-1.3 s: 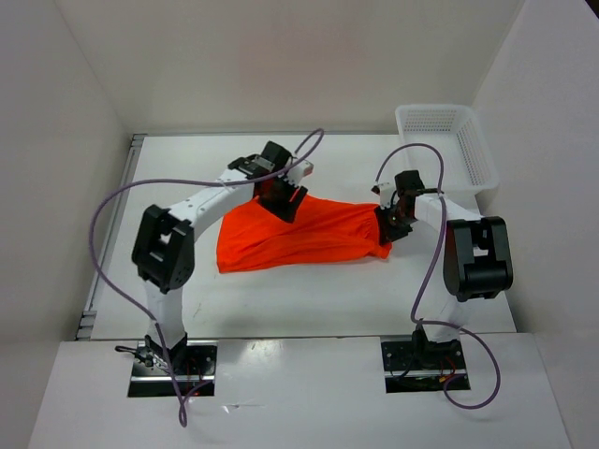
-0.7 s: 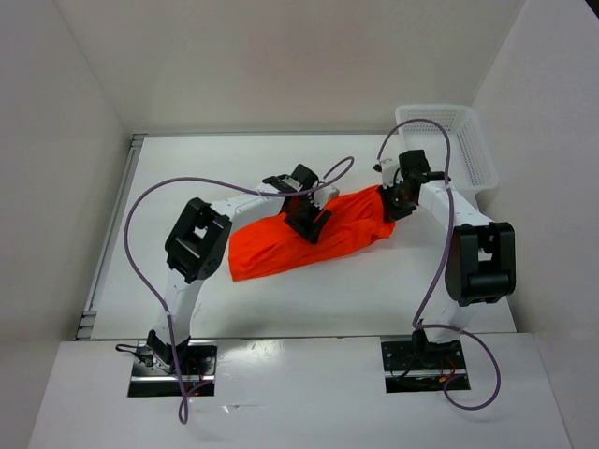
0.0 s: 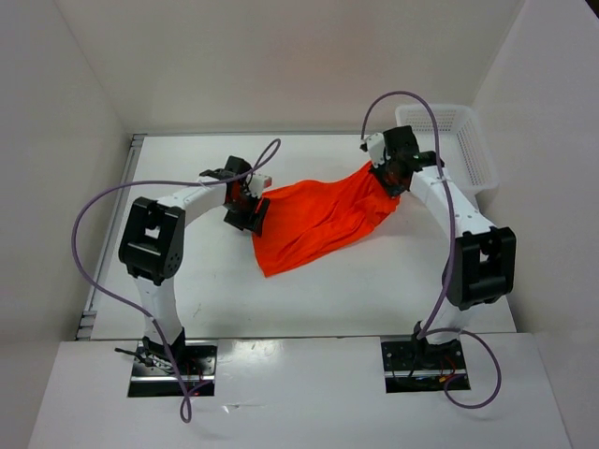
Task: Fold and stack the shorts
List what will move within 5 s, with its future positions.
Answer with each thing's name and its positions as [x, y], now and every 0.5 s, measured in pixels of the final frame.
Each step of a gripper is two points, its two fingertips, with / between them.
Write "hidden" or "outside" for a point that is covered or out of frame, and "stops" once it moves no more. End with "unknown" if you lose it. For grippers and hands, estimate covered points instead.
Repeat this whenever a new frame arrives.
orange shorts: [319, 218] [303, 224] [292, 227] [288, 226] [286, 226] [286, 226] [286, 226] [285, 227] [282, 231] [279, 237] [277, 238]
robot's left gripper: [245, 229]/[261, 235] [263, 224]/[264, 225] [264, 224]/[264, 224] [247, 217]/[257, 219] [221, 186]/[238, 187] [265, 201]/[284, 207] [272, 220]/[272, 220] [259, 209]/[259, 209] [244, 216]/[244, 216] [241, 235]/[242, 235] [231, 230]/[245, 231]
robot's right gripper: [390, 191]/[391, 191] [336, 188]/[336, 188] [287, 210]/[287, 209] [258, 232]/[264, 219] [271, 219]/[277, 206] [321, 213]/[329, 202] [317, 218]/[324, 207] [318, 220]/[320, 218] [316, 216]/[316, 216] [322, 253]/[323, 247] [297, 232]/[300, 219]

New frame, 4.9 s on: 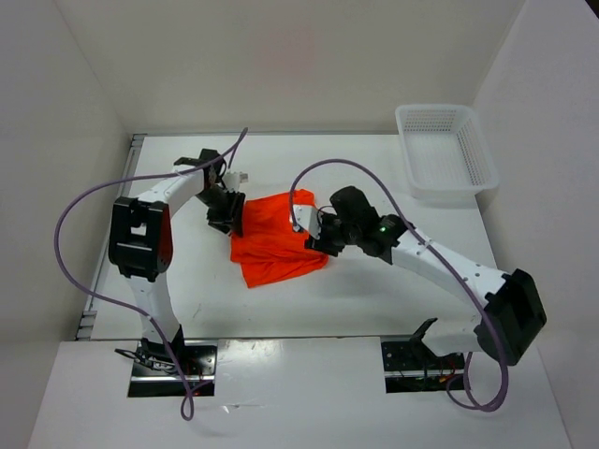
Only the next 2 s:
robot's left gripper: [232, 234]/[242, 235] [231, 206]/[247, 208] [233, 221]/[243, 222] [237, 204]/[247, 206] [219, 192]/[243, 196]
robot's right gripper: [313, 246]/[316, 230] [283, 241]/[285, 236] [276, 264]/[278, 259] [266, 244]/[270, 236] [358, 165]/[385, 151]

